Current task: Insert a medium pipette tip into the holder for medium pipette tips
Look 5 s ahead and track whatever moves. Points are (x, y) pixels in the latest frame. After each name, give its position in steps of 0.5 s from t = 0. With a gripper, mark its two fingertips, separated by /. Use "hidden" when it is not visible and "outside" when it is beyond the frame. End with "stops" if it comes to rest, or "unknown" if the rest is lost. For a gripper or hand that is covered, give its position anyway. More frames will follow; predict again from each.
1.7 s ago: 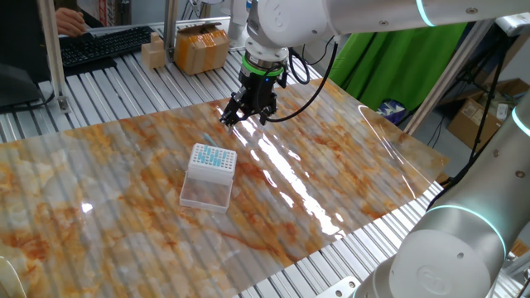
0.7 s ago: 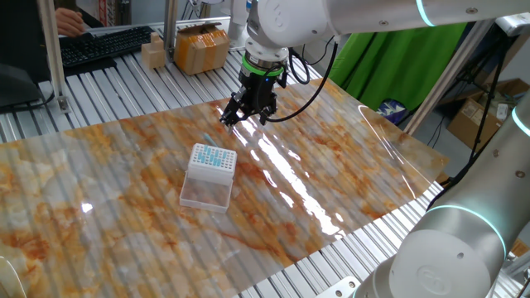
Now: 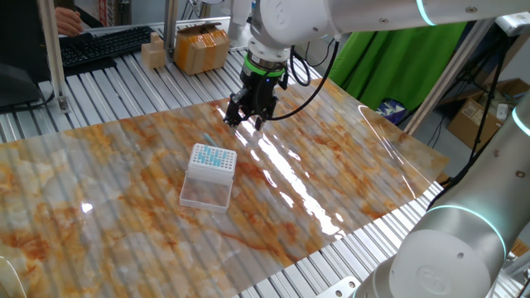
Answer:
gripper: (231, 133)/(257, 128) (239, 134)/(248, 133) (244, 134)/(244, 134) (241, 135)/(241, 135) (239, 137)/(239, 137) (235, 135)/(235, 135) (230, 134)/(230, 134) (227, 131)/(227, 131) (225, 132)/(225, 132) stops

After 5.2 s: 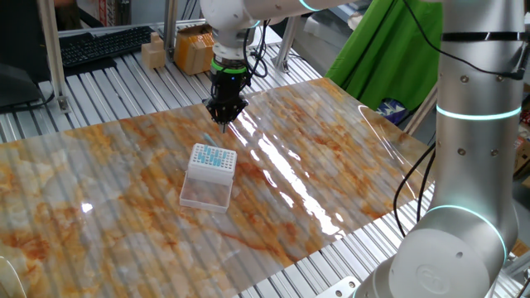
gripper: (222, 132)/(222, 132) (222, 132)/(222, 132) (222, 131)/(222, 131) (222, 132)/(222, 132) (222, 131)/(222, 131) (222, 131)/(222, 131) (213, 134)/(219, 133) (212, 137)/(218, 135) (210, 136)/(216, 134) (207, 134)/(213, 132) (205, 135)/(211, 133)

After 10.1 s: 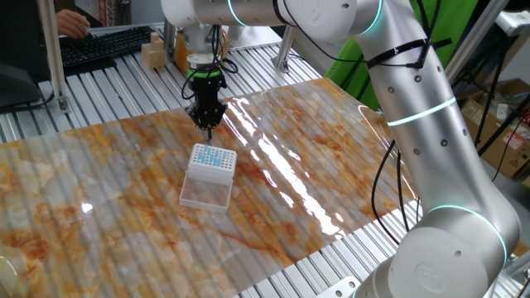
light blue pipette tip: (210, 142) (210, 139) (210, 136) (212, 134) (214, 132) (217, 130) (218, 130) (219, 131) (219, 132) stops
gripper: (208, 139)/(209, 138) (208, 138)/(210, 137) (208, 135)/(210, 135) (209, 132)/(211, 131) (211, 129)/(213, 128) (214, 127)/(215, 126) (215, 125)/(217, 125) (215, 125)/(217, 125) (216, 126)/(218, 126) stops

